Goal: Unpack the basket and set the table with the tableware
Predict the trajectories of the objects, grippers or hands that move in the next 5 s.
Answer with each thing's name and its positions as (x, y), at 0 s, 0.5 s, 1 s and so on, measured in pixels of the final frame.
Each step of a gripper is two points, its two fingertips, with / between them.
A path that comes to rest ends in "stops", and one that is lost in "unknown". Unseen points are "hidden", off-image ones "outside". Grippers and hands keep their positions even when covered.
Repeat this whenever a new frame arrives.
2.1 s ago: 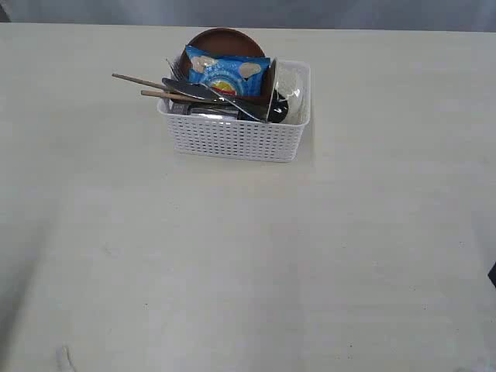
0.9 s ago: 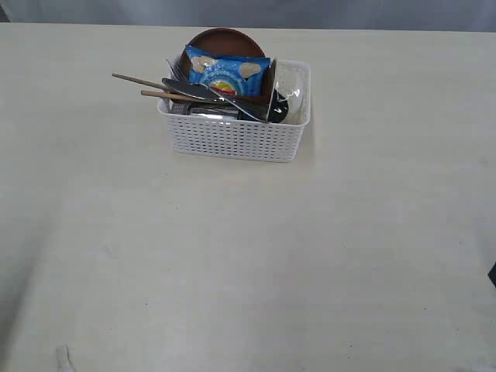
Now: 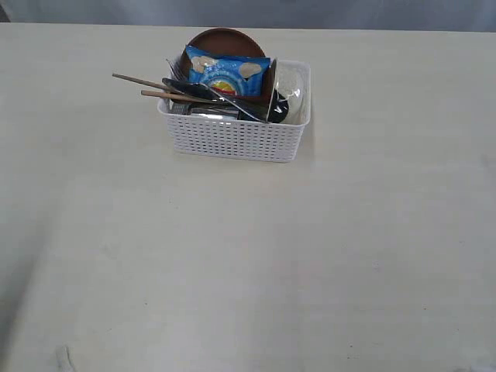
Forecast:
silver fork: (215, 91) (215, 91) (215, 91) (215, 91) (215, 91) (215, 91) (215, 91) (216, 82) (202, 47) (126, 74) (101, 145)
robot's right gripper: outside outside (304, 59)/(304, 59) (229, 64)/(229, 64) (214, 83)/(214, 83) (200, 89)/(222, 77) (210, 86)/(234, 78) (216, 98)/(221, 97) (199, 32)/(202, 31) (121, 67)/(126, 66) (102, 158)/(107, 157)

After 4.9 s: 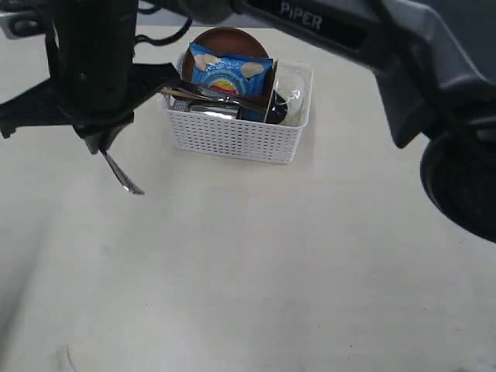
silver fork: (97, 143) (117, 155) (137, 167) (143, 174) (141, 179) stops
silver table knife: (215, 94) hidden hidden hidden hidden (215, 94) (215, 94) (215, 94) (218, 88) (217, 48) (182, 34)
wooden chopstick: (207, 98) hidden hidden hidden hidden (207, 98) (207, 98) (207, 98) (210, 86) (209, 86) (207, 90)
robot's right gripper: (91, 143)/(96, 141) (106, 171)/(111, 170) (142, 186)/(146, 186) (143, 181)/(149, 181) (127, 182)/(155, 185) (89, 118)/(124, 112) (213, 66)/(234, 48) (216, 101)/(229, 84) (220, 99)/(222, 95) (209, 41)/(210, 40) (173, 8)/(175, 7)

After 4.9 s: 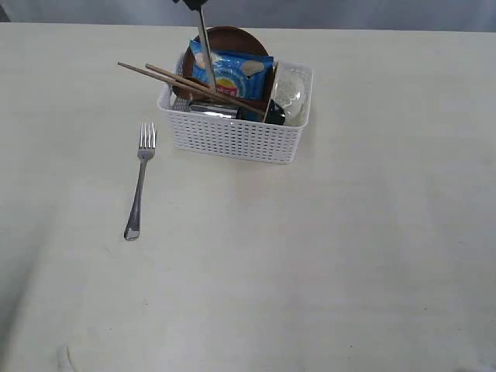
silver table knife: (199, 17) (113, 101) (98, 152) (100, 172) (80, 159) (78, 158) (102, 172) (105, 178) (108, 183) stops
robot's right gripper: (186, 2)/(187, 1) (99, 80)/(101, 80) (85, 164)/(86, 164) (90, 163)/(92, 163) (80, 156)/(81, 156) (56, 150)/(58, 151) (100, 160)/(101, 160) (105, 172)/(107, 172) (106, 165)/(107, 165) (98, 162)/(118, 166) (60, 103)/(85, 103)

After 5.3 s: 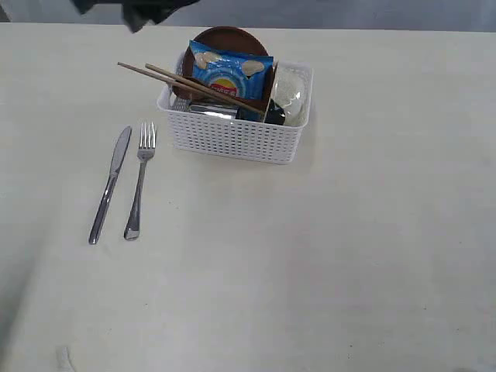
wooden chopstick: (188, 88) (188, 88) (188, 88) (188, 88) (191, 87) (205, 84) (210, 57) (215, 31) (215, 55) (213, 56) (216, 27)
wooden chopstick: (207, 90) (207, 90) (207, 90) (207, 90) (208, 89) (214, 86) (223, 64) (233, 42) (227, 54) (224, 54) (230, 36)
dark wooden spoon: (219, 96) (219, 96) (219, 96) (219, 96) (220, 96) (222, 96) (223, 66) (225, 36) (231, 62) (232, 62) (233, 30)
robot's right gripper: (121, 30)/(144, 23) outside (218, 77)/(233, 64) (186, 88)/(208, 70) (183, 103)/(202, 84) (192, 92)/(196, 88) (174, 23)/(178, 19) (181, 5)/(186, 1) (195, 72)/(199, 69) (195, 69)/(199, 66) (185, 21)/(189, 18)

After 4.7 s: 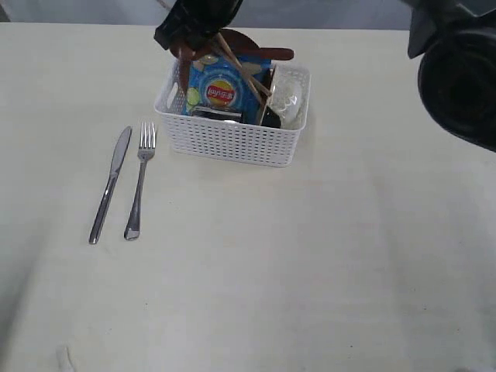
wooden chopstick: (212, 46) (218, 15) (242, 2) (358, 3) (402, 69) (398, 140) (394, 152) (389, 155) stops
wooden chopstick: (226, 48) (233, 28) (250, 8) (361, 18) (406, 90) (404, 161) (400, 175) (395, 181) stops
dark wooden spoon: (230, 52) (235, 15) hidden (434, 0) (422, 71) (409, 149) (403, 167) (400, 175) stops
robot's right gripper: (188, 46)/(193, 43) (182, 1)/outside outside outside (386, 73)/(391, 75) (382, 141)/(386, 143) (382, 142)/(387, 144) (381, 144)/(399, 150) (389, 56)/(407, 63) (308, 32)/(327, 34) (253, 17)/(286, 6)

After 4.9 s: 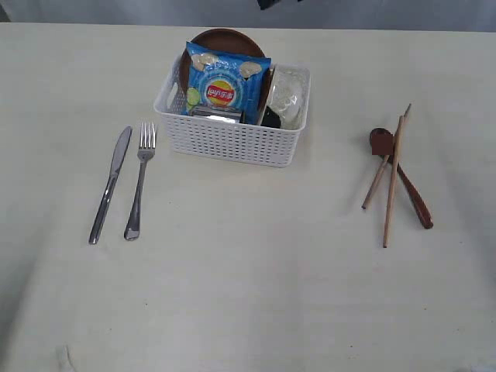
blue bag of chips: (224, 84) (221, 80) (218, 75) (216, 57) (246, 1) (358, 12) (357, 62) (361, 66) (365, 70) stops
round brown plate: (224, 71) (221, 65) (219, 59) (217, 55) hidden (370, 12) (363, 63) (365, 69) (367, 76) stops
white plastic basket: (233, 112) (229, 110) (226, 109) (223, 108) stops
steel cup: (217, 123) (213, 122) (210, 121) (206, 118) (201, 109) (203, 97) stops
pale ceramic bowl: (282, 98) (279, 97) (275, 96) (271, 97) (262, 102) (261, 102) (259, 102) stops
robot's right gripper: (259, 3)/outside (235, 49)/(257, 30) (234, 63)/(248, 51) (226, 17)/(232, 12) outside outside (388, 52)/(394, 58) (394, 60)/(404, 68) (422, 49)/(437, 63) outside (248, 42)/(275, 36)

